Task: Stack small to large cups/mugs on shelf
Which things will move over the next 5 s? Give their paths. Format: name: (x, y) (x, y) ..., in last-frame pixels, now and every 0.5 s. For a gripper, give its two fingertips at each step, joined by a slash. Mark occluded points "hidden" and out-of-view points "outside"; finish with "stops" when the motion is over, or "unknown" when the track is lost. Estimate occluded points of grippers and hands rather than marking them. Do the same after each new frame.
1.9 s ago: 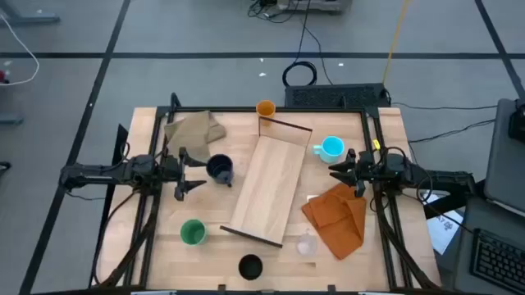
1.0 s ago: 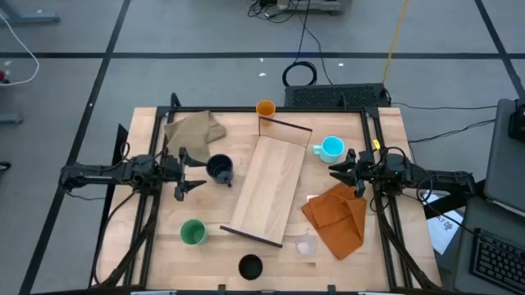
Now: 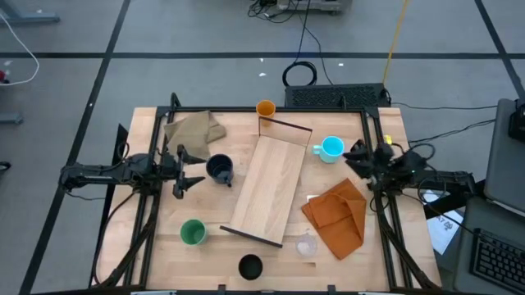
robot's left gripper: (206, 162)/(205, 178) (196, 151)/(188, 163) (200, 151)/(193, 157) (201, 141)/(199, 149) (211, 148)/(216, 158) (234, 173)/(240, 183) (244, 170)/(248, 180) (242, 177)/(245, 187) (241, 182)/(244, 192) (239, 182)/(243, 192) (237, 187)/(241, 198)
robot's right gripper: (343, 162)/(341, 157) (360, 155)/(356, 150) (356, 147)/(352, 144) (337, 142)/(336, 138) (324, 165)/(324, 161) (335, 198)/(335, 193) (327, 231)/(324, 223) (323, 231)/(319, 223) (313, 241)/(310, 233) (303, 239)/(300, 231) (304, 242)/(301, 234)

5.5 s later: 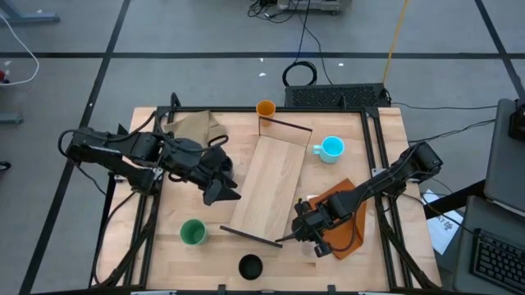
clear plastic cup: (308, 246) (308, 240) (299, 231) (291, 225) (281, 227) (276, 226) stops
robot's left gripper: (237, 187)/(241, 198) (237, 187)/(240, 198) (236, 187)/(240, 198) (215, 176)/(222, 188) (194, 162)/(203, 171) stops
robot's right gripper: (303, 238)/(303, 237) (305, 229)/(305, 229) (296, 218)/(296, 218) (288, 213)/(288, 213) (274, 218)/(274, 218) (273, 217)/(273, 217) (271, 217)/(271, 217) (269, 214)/(269, 214) (270, 217)/(269, 215) (269, 220)/(266, 213) (269, 219)/(266, 211)

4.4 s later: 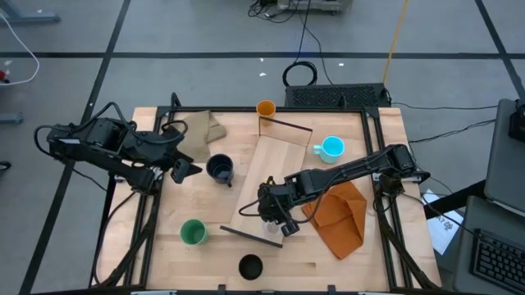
robot's left gripper: (194, 161)/(202, 170) (194, 161)/(202, 170) (192, 163)/(201, 172) (187, 175)/(198, 186) (190, 166)/(202, 179) (188, 167)/(200, 180) (195, 151)/(206, 163) (214, 117)/(223, 127) (230, 91)/(236, 102) (237, 87)/(247, 93) (243, 100)/(256, 101)
robot's right gripper: (269, 220)/(266, 214) (269, 219)/(266, 212) (270, 212)/(267, 204) (275, 179)/(274, 170) (278, 175)/(277, 166) (286, 168)/(285, 158) (289, 170)/(288, 161) (291, 173)/(291, 164) (285, 160)/(287, 152) (284, 166)/(286, 158) (282, 150)/(283, 142)

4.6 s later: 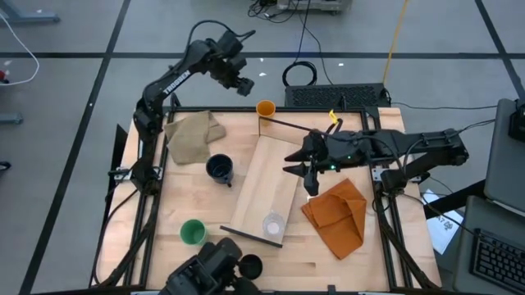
robot's left gripper: (237, 88)/(249, 93) (245, 100)/(258, 101) (246, 104)/(260, 103) (249, 108)/(263, 107) (251, 109)/(260, 109) (254, 112)/(260, 112) (248, 114)/(256, 114) (249, 115)/(259, 114) (247, 111)/(257, 111) (240, 100)/(250, 100) (243, 99)/(252, 97)
robot's right gripper: (283, 169)/(285, 161) (284, 149)/(285, 141) (286, 161)/(287, 153) (296, 146)/(296, 138) (298, 147)/(298, 139) (299, 150)/(298, 142) (299, 152)/(298, 143) (299, 152)/(298, 144) (298, 152)/(298, 143) stops

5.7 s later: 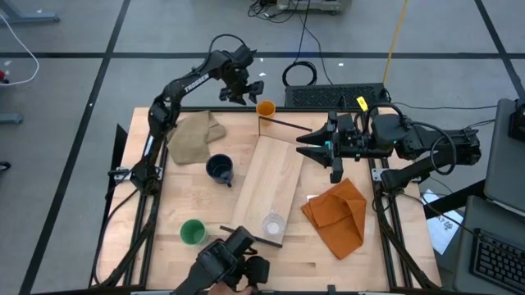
robot's left gripper: (246, 106)/(256, 104) (252, 113)/(262, 111) (249, 113)/(259, 111) (250, 113)/(260, 111) (251, 113)/(255, 112) (262, 107)/(262, 107) (258, 109)/(258, 109) (256, 109)/(256, 109) (261, 117)/(261, 117) (259, 117)/(261, 118) (258, 112)/(261, 114)

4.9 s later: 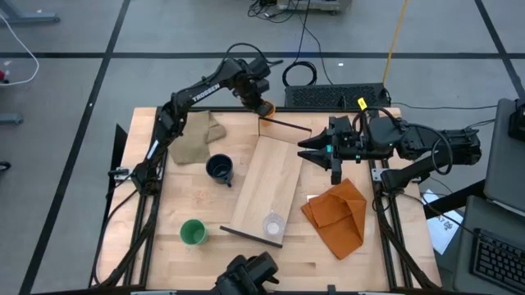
robot's left gripper: (258, 112)/(261, 114) (259, 106)/(263, 111) (261, 119)/(265, 124) (262, 116)/(266, 122) (255, 105)/(260, 111) (248, 102)/(255, 102) (249, 105)/(257, 105) (251, 110)/(258, 111) (253, 114)/(257, 114) (255, 113)/(255, 113) (254, 110)/(254, 110)
robot's right gripper: (298, 153)/(298, 145) (291, 160)/(291, 154) (288, 162)/(289, 155) (288, 159)/(288, 153) (288, 156)/(288, 151) (288, 161)/(288, 155) (289, 166)/(288, 159) stops

